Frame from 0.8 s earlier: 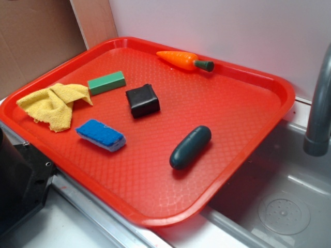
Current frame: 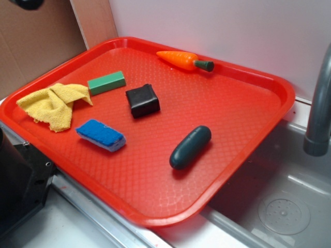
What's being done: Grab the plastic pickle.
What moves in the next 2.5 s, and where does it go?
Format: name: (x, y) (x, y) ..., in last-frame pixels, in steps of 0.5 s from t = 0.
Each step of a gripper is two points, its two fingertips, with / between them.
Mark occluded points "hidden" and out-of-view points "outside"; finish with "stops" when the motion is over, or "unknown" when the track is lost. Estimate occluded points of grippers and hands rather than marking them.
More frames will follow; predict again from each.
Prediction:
dark green plastic pickle: (190, 147) (190, 147) (190, 147) (187, 145) (179, 143) (157, 103)
robot's right gripper: outside (72, 31)/(110, 39) (138, 95)/(184, 107) (164, 126)/(206, 139) (178, 130)/(206, 138) (161, 99)/(184, 107)

